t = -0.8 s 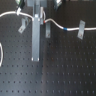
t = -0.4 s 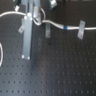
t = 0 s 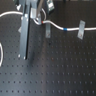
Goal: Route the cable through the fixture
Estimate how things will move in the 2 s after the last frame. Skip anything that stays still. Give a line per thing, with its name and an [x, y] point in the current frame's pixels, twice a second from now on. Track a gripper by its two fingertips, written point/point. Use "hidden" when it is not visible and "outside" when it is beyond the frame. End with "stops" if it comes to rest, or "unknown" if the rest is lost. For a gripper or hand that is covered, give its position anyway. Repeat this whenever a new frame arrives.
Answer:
white cable: [42, 22] [43, 22] [43, 23] [44, 23] [45, 23]
robot gripper: [40, 24]/[40, 21] [41, 25]/[41, 21] [41, 25]/[41, 21] [43, 25]/[42, 21] [43, 24]/[43, 21]

